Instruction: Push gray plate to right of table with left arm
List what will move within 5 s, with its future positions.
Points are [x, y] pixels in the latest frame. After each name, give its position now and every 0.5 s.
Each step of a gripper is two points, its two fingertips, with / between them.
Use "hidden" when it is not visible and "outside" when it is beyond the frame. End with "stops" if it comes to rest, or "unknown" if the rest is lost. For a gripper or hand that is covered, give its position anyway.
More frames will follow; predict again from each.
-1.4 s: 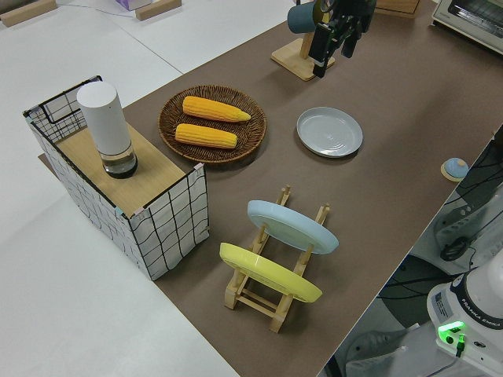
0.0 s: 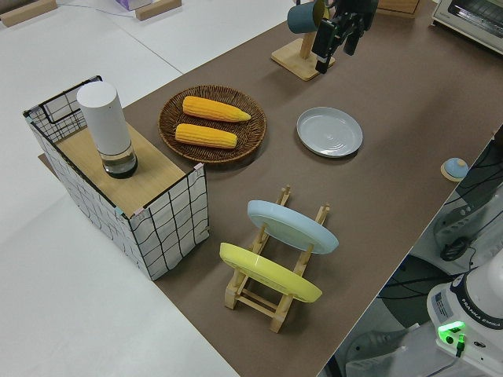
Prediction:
gray plate: [329, 132] [329, 132] [329, 132] [329, 132] [329, 132] [329, 132] [329, 132] [329, 132] [329, 132] [330, 131] [341, 123]
black robot gripper: [321, 71]/[348, 53] [317, 88]/[343, 70] [313, 105]/[339, 87] [309, 121]/[334, 103] [306, 138]/[329, 120] [305, 145]/[327, 127] [304, 153]/[325, 135] [305, 156]/[322, 141] [307, 155]/[318, 146] [309, 151]/[313, 148] [322, 142]/[326, 139]

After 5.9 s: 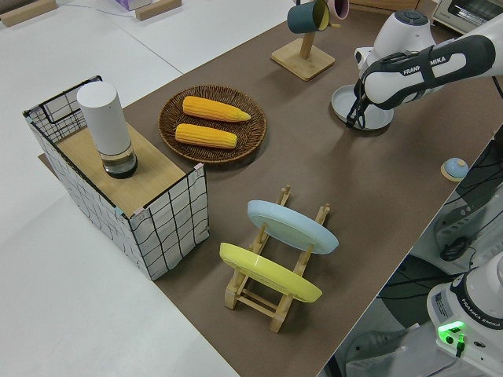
gray plate: [362, 107] [379, 99] [395, 90] [406, 83] [414, 77] [418, 74] stops
black robot gripper: [349, 126]/[352, 123] [368, 117]/[371, 114] [386, 109]/[389, 105] [399, 101]/[402, 98] [407, 95]/[410, 91] [410, 94]/[416, 88] [411, 97]/[420, 85] [411, 100]/[424, 83] [397, 93]/[411, 76] [382, 85]/[397, 68] [357, 83]/[376, 68]

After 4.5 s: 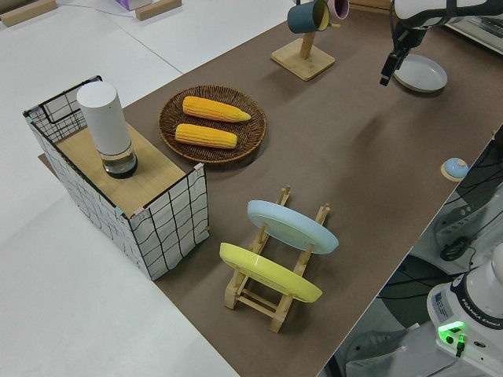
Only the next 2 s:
black robot gripper: [384, 85]/[398, 68] [359, 84]/[378, 68] [326, 90]/[351, 72] [309, 86]/[337, 68] [305, 79]/[333, 60]

